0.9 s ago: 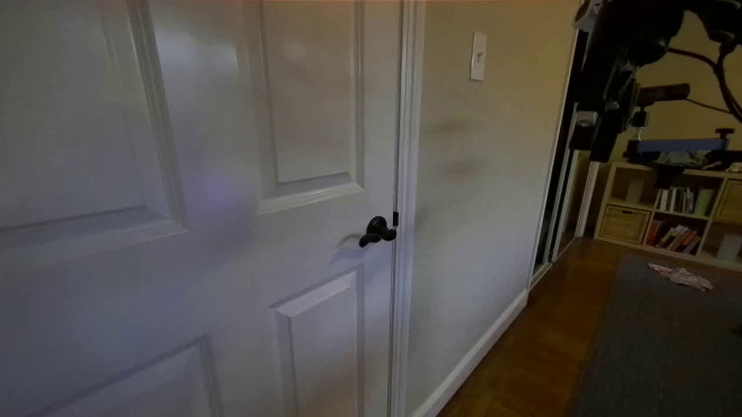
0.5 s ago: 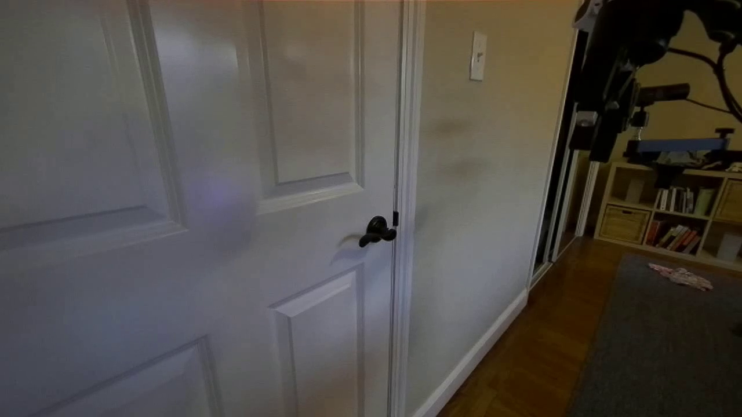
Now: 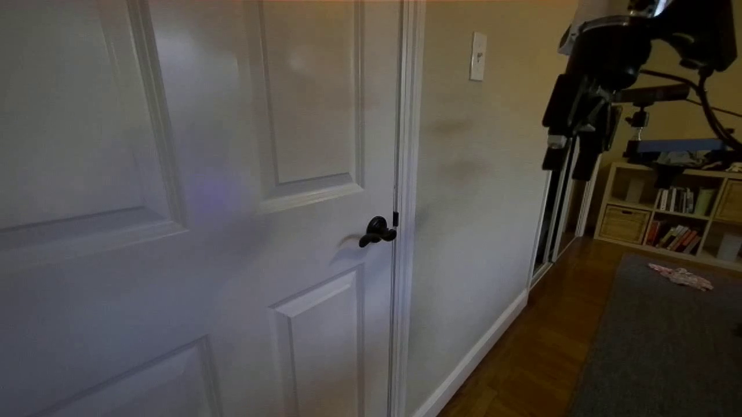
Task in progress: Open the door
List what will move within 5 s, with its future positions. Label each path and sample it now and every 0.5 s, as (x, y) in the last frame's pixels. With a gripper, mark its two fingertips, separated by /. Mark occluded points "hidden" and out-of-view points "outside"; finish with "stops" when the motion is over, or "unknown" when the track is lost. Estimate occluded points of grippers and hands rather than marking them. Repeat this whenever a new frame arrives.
black two-finger gripper: (551, 169)/(581, 178) (471, 191)/(517, 202) (436, 207)/(485, 219) (428, 215)/(476, 228) (405, 230)/(451, 246) (388, 231)/(425, 247) (371, 232)/(399, 247) (362, 235)/(383, 248) (363, 241)/(377, 251) (365, 249)/(374, 264) (372, 255)/(377, 273)

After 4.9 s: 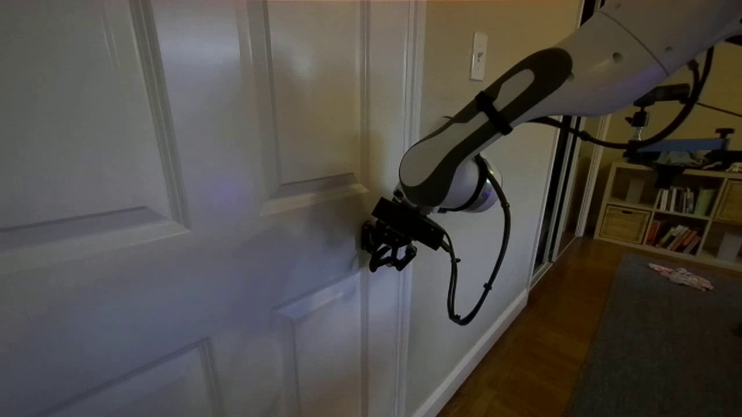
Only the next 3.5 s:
white panelled door with black lever handle: (203, 207) (211, 207) (228, 206) (236, 205) (238, 205) (234, 205) stops
black two-finger gripper: (368, 253)/(373, 271) (384, 262)/(390, 277) (412, 281)/(429, 280) (409, 279)/(448, 292) (400, 256)/(453, 280) (386, 203)/(441, 234) (441, 188)/(485, 210) (471, 180)/(508, 197)

